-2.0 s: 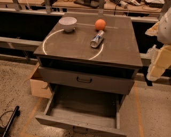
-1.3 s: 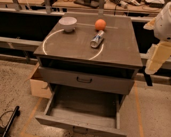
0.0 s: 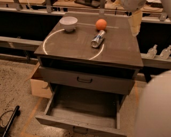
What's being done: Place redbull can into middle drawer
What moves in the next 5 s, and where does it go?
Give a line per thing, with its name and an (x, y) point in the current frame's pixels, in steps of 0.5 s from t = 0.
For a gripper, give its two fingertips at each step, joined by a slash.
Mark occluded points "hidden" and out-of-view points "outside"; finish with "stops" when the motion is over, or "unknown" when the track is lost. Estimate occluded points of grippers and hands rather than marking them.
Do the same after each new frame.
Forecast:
silver and blue Red Bull can: (98, 39) (98, 39) (98, 39) (98, 39) (98, 39) (98, 39) (98, 39) (98, 39) (94, 38) (96, 35) (101, 29)
robot gripper with yellow fingers: (112, 5)/(134, 36) (101, 7)/(126, 32) (94, 10)/(120, 32) (89, 14)/(116, 34) (85, 18)/(112, 36) (83, 22)/(110, 39) (84, 26)/(110, 41) (86, 32)/(105, 42) (90, 37)/(99, 42) (91, 33)/(101, 39) (96, 25)/(107, 32)

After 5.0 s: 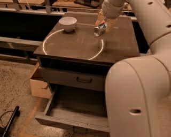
silver and blue Red Bull can: (101, 29) (106, 15) (110, 10) (106, 13) (95, 22) (75, 43) (59, 66) (59, 77) (61, 82) (62, 84) (69, 89)
robot gripper with yellow fingers: (96, 25)/(107, 32) (103, 11)/(113, 20) (107, 5)/(117, 17) (102, 7)/(112, 21) (90, 15)/(99, 32) (70, 34)/(81, 53) (55, 56)/(65, 75) (56, 68)/(63, 85) (59, 74)/(63, 90) (61, 76)/(65, 92) (68, 82)/(71, 97)

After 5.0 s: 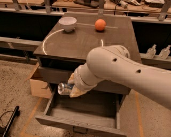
silver and blue Red Bull can: (69, 89) (75, 97) (79, 102) (81, 103) (81, 103) (87, 101) (90, 100) (91, 102) (92, 105) (91, 108) (90, 111)
robot gripper with yellow fingers: (68, 82)/(71, 97) (75, 90)/(76, 104) (78, 96)/(79, 109) (80, 97)/(81, 109) (80, 97)/(81, 109) (87, 96)/(87, 107) (90, 95)/(91, 106) (91, 97)/(92, 108) (92, 100)/(93, 110) (91, 103)/(92, 113) (90, 106)/(90, 117)

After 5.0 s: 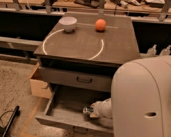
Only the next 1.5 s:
robot gripper with yellow fingers: (90, 106)/(90, 117) (91, 106)/(90, 116) (92, 103)/(91, 115) (93, 101)/(92, 114)

